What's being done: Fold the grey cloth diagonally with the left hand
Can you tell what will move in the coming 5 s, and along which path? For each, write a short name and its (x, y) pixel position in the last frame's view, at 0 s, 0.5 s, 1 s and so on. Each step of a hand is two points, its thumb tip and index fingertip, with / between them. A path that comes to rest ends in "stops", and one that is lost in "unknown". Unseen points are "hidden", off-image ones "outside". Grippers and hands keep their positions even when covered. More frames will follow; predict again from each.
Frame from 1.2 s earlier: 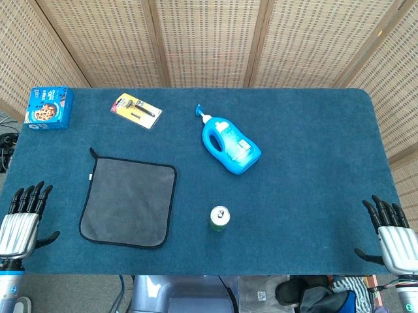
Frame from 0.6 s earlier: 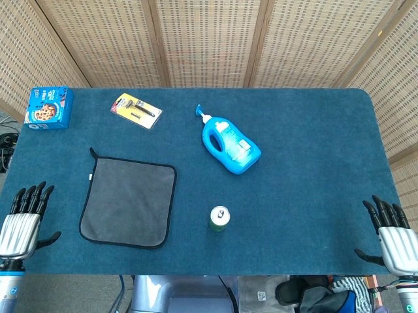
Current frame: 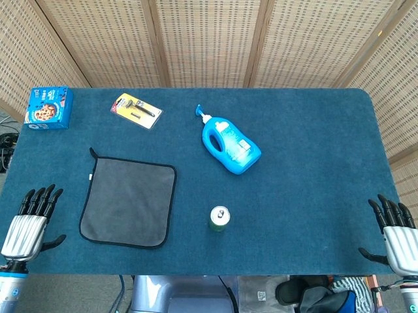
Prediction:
left robot hand: (65, 235)/(62, 189) (60, 238)/(66, 194) (61, 239)/(75, 203) (73, 243)/(86, 216) (79, 242)/(91, 217) (82, 240)/(93, 218) (85, 237)/(93, 219) (87, 234)/(93, 220) (89, 229)/(92, 219) (91, 225)/(94, 218) (95, 218)/(98, 211)

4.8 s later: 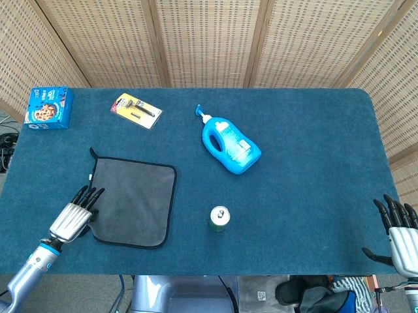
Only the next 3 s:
grey cloth with green underside: (131, 202) (134, 198) (140, 194) (145, 193) stops
left robot hand: (91, 224)/(95, 217) (101, 207)/(104, 201) (126, 188)/(130, 181) (152, 178)/(155, 172) (156, 180)/(160, 172) (149, 176)/(159, 163) (144, 177)/(161, 153)
right robot hand: (362, 248)/(374, 200) (363, 248)/(375, 200) (366, 247)/(379, 199) (369, 246)/(383, 199) stops

